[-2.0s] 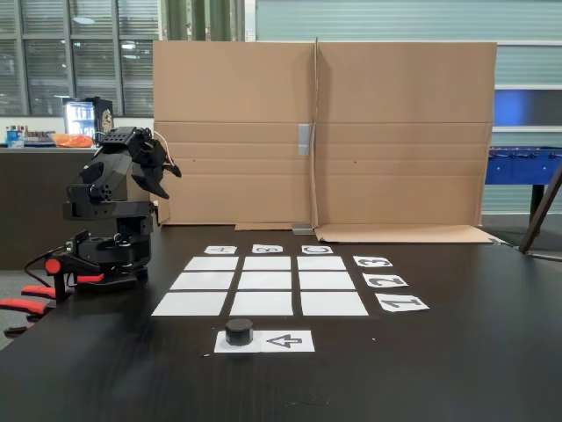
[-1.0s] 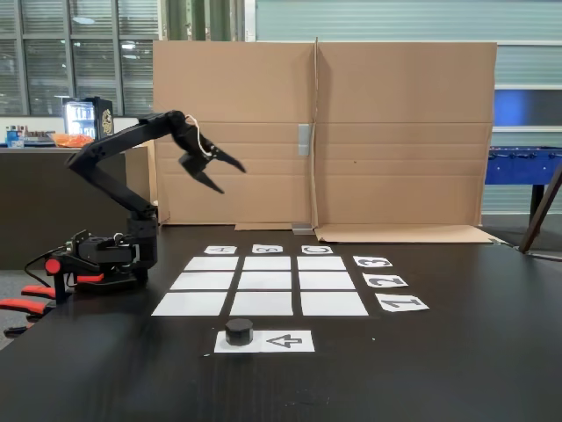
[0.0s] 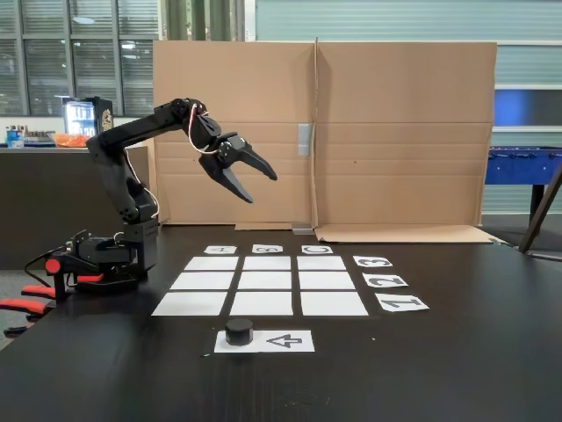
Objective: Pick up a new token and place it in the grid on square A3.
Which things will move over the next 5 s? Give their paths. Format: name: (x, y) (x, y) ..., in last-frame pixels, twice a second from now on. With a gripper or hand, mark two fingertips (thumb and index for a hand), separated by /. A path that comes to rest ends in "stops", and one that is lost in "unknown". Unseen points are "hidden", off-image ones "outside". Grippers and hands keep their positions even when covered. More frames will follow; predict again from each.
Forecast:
black robot gripper: (252, 202)/(277, 179) (237, 224)/(257, 204) (221, 254)/(238, 239) (208, 281)/(225, 268) (200, 301)/(225, 287) (205, 316)/(234, 306) (211, 326)/(246, 315) (222, 325)/(262, 316) (233, 324)/(278, 316) (230, 331)/(265, 328) (231, 333)/(256, 336)

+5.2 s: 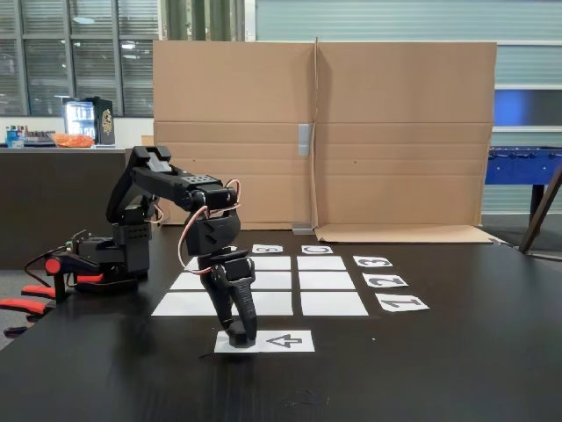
black cylindrical token: (241, 334) (242, 334) (242, 334) (241, 333) (241, 332) (253, 304) (269, 270) (278, 240) (254, 234) (229, 239) (216, 248)
black robot gripper: (232, 334)/(252, 339) (232, 334)/(252, 339) (235, 331)/(260, 337) (235, 331)/(254, 338) (235, 330)/(254, 338) (246, 303)/(265, 307) (262, 271)/(283, 271) (270, 242)/(292, 239) (246, 236)/(264, 233) (221, 240)/(238, 237) (208, 250)/(225, 247)

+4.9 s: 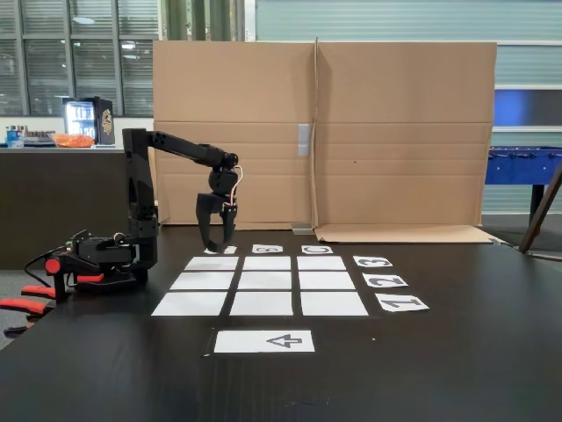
black cylindrical token: (216, 247) (216, 252) (215, 258) (215, 258) (217, 258) stops
black robot gripper: (208, 249)/(225, 245) (207, 253)/(225, 251) (206, 258)/(224, 256) (206, 259)/(228, 256) (210, 252)/(239, 247) (217, 235)/(249, 224) (229, 221)/(261, 203) (239, 198)/(265, 172) (226, 171)/(243, 138) (191, 167)/(202, 138) (165, 170)/(174, 144)

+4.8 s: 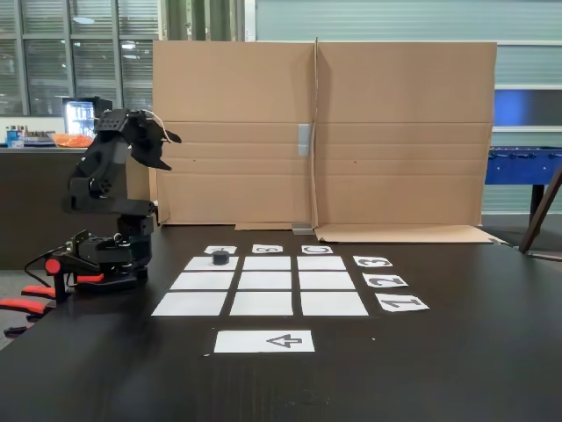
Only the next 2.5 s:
black robot gripper: (171, 170)/(181, 142) (156, 171)/(163, 147) (150, 172)/(157, 151) (148, 175)/(154, 155) (146, 179)/(152, 158) (146, 179)/(152, 159)
human hand: outside outside (50, 112)/(56, 106) (67, 124)/(73, 123) (69, 129)/(73, 132) (69, 131)/(72, 134)

